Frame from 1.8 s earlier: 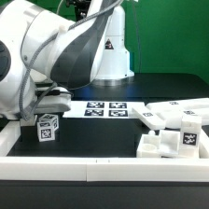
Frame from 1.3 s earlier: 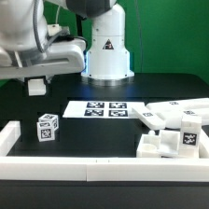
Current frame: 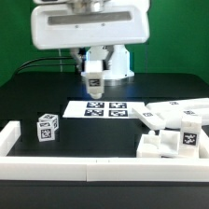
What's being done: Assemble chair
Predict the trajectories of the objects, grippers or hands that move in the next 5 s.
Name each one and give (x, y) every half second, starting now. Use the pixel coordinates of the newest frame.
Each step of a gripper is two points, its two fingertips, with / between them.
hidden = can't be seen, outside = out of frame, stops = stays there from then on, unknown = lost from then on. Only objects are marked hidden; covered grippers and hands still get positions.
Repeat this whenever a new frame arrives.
white chair leg: (94, 79) (84, 79) (133, 74) (135, 87) (138, 100) (142, 113) (149, 126) (152, 131) (151, 132) (152, 132) (156, 132)
white chair leg: (190, 136) (190, 136) (190, 136) (190, 136) (190, 136) (190, 136) (189, 135) (191, 134) (191, 134) (193, 133) (195, 133)
gripper: (88, 70)/(103, 69) (77, 68)/(93, 68) (123, 63)/(141, 63) (124, 74)/(141, 74) (128, 93)/(146, 93) (140, 104)/(158, 105) (142, 112)/(160, 113) (145, 120)/(162, 121) (132, 118)/(167, 120) (137, 121)/(177, 121) (145, 124)/(168, 125)

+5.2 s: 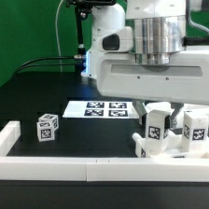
gripper: (149, 124)/(166, 126) (154, 124)/(162, 129) (143, 122)/(163, 128) (132, 124)/(172, 127) (140, 124)/(170, 125) (150, 124)/(166, 128) (158, 124)/(164, 129) (145, 121)/(175, 128) (141, 123)/(181, 127) (151, 125)/(169, 128) (165, 124)/(172, 129)

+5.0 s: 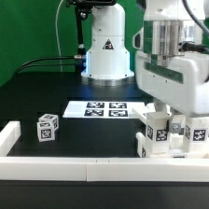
white chair leg: (157, 134) (158, 134) (158, 135) stops
white chair leg: (197, 134) (197, 134) (197, 134) (197, 134) (197, 134) (198, 135) (199, 137) stops
gripper: (165, 124)/(172, 129) (168, 124)/(172, 130) (150, 121)/(182, 129) (141, 123)/(182, 127) (152, 124)/(169, 127) (158, 124)/(164, 128) (160, 123)/(163, 129) (144, 122)/(174, 131) (135, 123)/(175, 127) (141, 124)/(167, 127) (155, 124)/(168, 128)

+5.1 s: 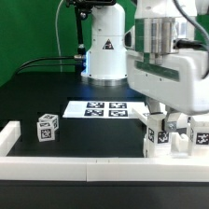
gripper: (157, 123)/(168, 128) (163, 123)/(164, 129) (161, 121)/(160, 132) (161, 120)/(161, 132) (161, 113)/(167, 125) (156, 107)/(180, 116) (145, 108)/(183, 109) (133, 111)/(171, 113) (133, 126)/(170, 129) (134, 141)/(171, 145) (133, 148)/(169, 153)

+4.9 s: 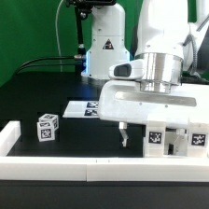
white chair leg: (155, 136) (155, 136) (155, 136) (144, 120) (137, 96) (139, 103) (141, 109) (143, 116) (143, 129) (144, 128) (145, 131)
white chair seat: (175, 149) (175, 149) (174, 148) (163, 138) (157, 113) (158, 109) (159, 107) (159, 109) (159, 117) (157, 114) (160, 116)
white chair leg: (198, 137) (198, 137) (198, 137) (187, 125) (180, 99) (181, 105) (183, 110) (184, 116) (184, 130) (184, 124) (184, 130)
gripper: (132, 148)/(168, 152) (139, 149)/(162, 152) (143, 150)/(146, 151) (130, 137)/(132, 138) (129, 111)/(131, 112) (133, 96)/(135, 96) (129, 99)/(131, 99) (131, 105)/(132, 105) (131, 109)/(133, 109) (131, 107)/(132, 107) (131, 109)/(132, 109)

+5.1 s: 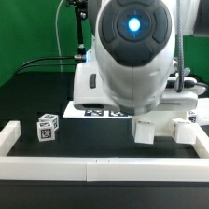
white chair leg: (145, 131) (145, 133) (151, 143) (157, 148) (142, 145) stops
white chair seat: (160, 117) (160, 118) (164, 124) (169, 129) (165, 121) stops
white chair leg: (184, 131) (183, 131) (188, 138) (194, 144) (180, 149) stops
gripper: (133, 110)/(134, 109) (132, 111)/(134, 111) (136, 119)/(137, 119) (141, 125)/(142, 125) (133, 126)/(146, 125) (120, 133)/(157, 131) (101, 116)/(140, 112) (98, 113)/(137, 111) (108, 82)/(145, 81) (114, 79)/(150, 81) (137, 68)/(169, 72)

